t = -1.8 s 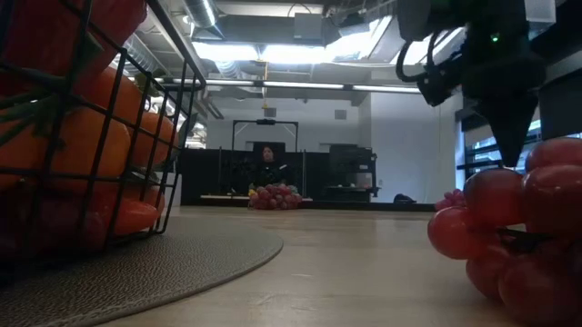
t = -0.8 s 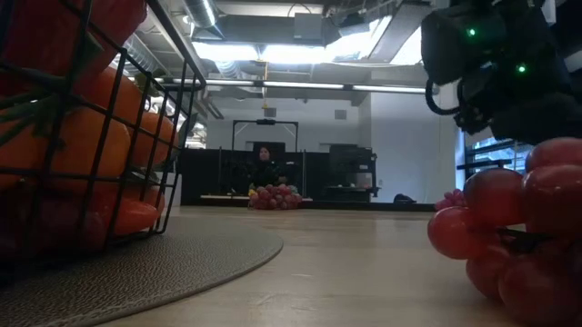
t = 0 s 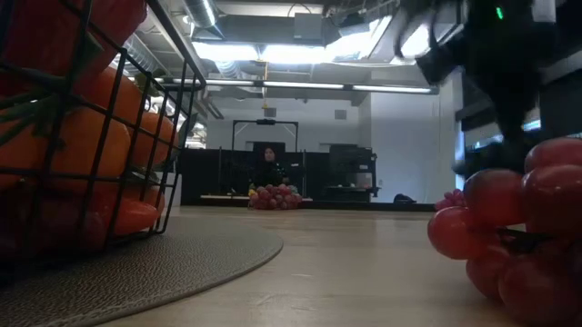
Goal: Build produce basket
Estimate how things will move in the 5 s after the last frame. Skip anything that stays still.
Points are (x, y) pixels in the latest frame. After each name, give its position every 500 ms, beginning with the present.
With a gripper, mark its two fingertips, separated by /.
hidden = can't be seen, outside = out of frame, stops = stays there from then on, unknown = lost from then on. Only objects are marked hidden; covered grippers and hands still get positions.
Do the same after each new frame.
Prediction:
dark grape bunch with leaf: (505, 173) (415, 116) (326, 59) (236, 2) (181, 11) (127, 19) (98, 27) (86, 35) (82, 35) (75, 35) hidden
robot's right gripper: (516, 153)/(516, 153) outside outside outside outside outside (74, 7)/(76, 11) outside/(78, 13) outside outside/(78, 12) outside/(81, 18)

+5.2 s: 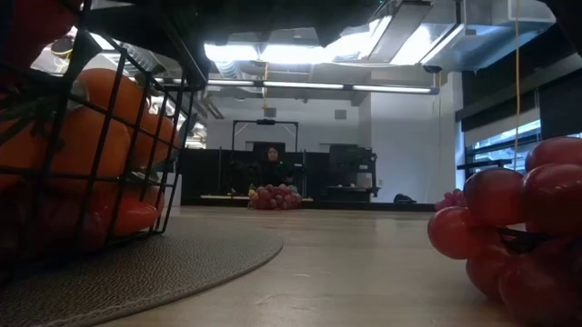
robot's left gripper: outside outside outside (97, 54)/(108, 55) (101, 113)/(111, 115) (94, 141)/(104, 145) (89, 172)/(99, 175) (83, 181)/(92, 185) (86, 183)/(90, 184) (118, 180)/(118, 180) (158, 144)/(158, 144)
robot's right gripper: outside/(80, 17) outside outside outside (421, 21)/(422, 31) (414, 31)/(415, 39) (403, 26)/(405, 34) (400, 24)/(402, 33) stops

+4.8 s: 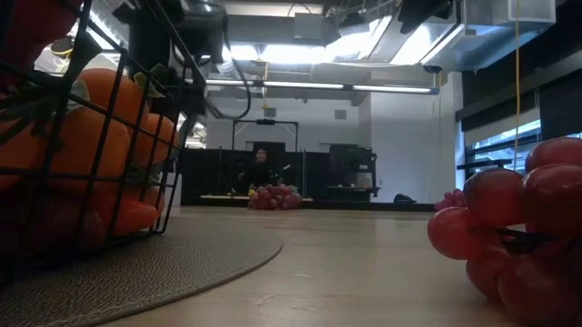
robot's left gripper: (145, 163)/(145, 163) (160, 113)/(160, 113) (175, 15)/(175, 15) outside outside outside outside outside outside outside outside
robot's right gripper: (399, 23)/(401, 32) (399, 23)/(401, 32) (399, 23)/(401, 32) (399, 23)/(399, 31) (394, 21)/(396, 29) (389, 17)/(391, 27) (389, 18)/(391, 27) (396, 14)/(395, 24) outside outside outside

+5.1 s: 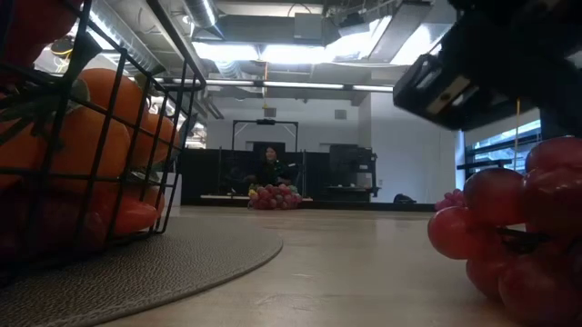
red grape bunch: (532, 232) (529, 233) (526, 234) (486, 121) (419, 32) (329, 2) hidden hidden (70, 37) (73, 44) (74, 45)
robot's right gripper: outside outside/(578, 205) outside/(564, 206) (528, 165)/(527, 165) outside outside outside outside (91, 46)/(91, 46) (109, 67)/(111, 73) (116, 23)/(119, 41)

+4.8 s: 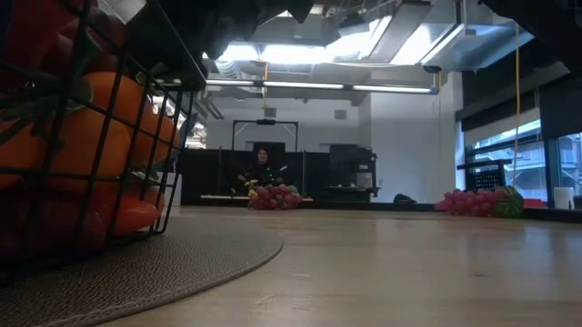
pink grape bunch with leaf: (480, 203) (480, 203) (480, 203) (480, 203) (480, 203) (480, 203) (480, 203) (480, 203) (480, 203) (477, 202) (445, 199)
robot's left gripper: outside outside outside outside (171, 38)/(178, 37) (194, 52)/(200, 51) (204, 56)/(209, 55) (209, 55)/(214, 54) (209, 55)/(214, 54) (209, 55)/(215, 54) (205, 56)/(210, 55)
robot's right gripper: (108, 58)/(112, 73) (167, 32)/(168, 44) (237, 50)/(237, 57) (315, 107)/(316, 110) (357, 129)/(361, 130) (382, 132)/(387, 136) (425, 168)/(431, 168) (444, 195)/(449, 192) (441, 200)/(447, 198) (445, 198)/(445, 198) (412, 192)/(412, 192)

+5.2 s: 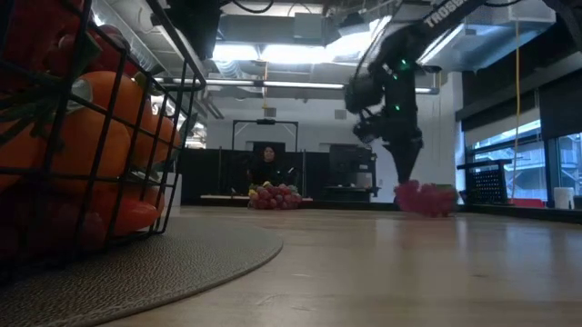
pink grape bunch with leaf: (426, 198) (361, 163) (286, 41) hidden hidden hidden hidden hidden hidden hidden hidden
robot's left gripper: (205, 56)/(210, 55) (191, 37)/(194, 34) outside outside outside outside outside outside outside outside outside
robot's right gripper: (402, 185)/(402, 185) (359, 130)/(359, 130) (294, 9)/(294, 9) outside outside outside outside outside outside outside outside

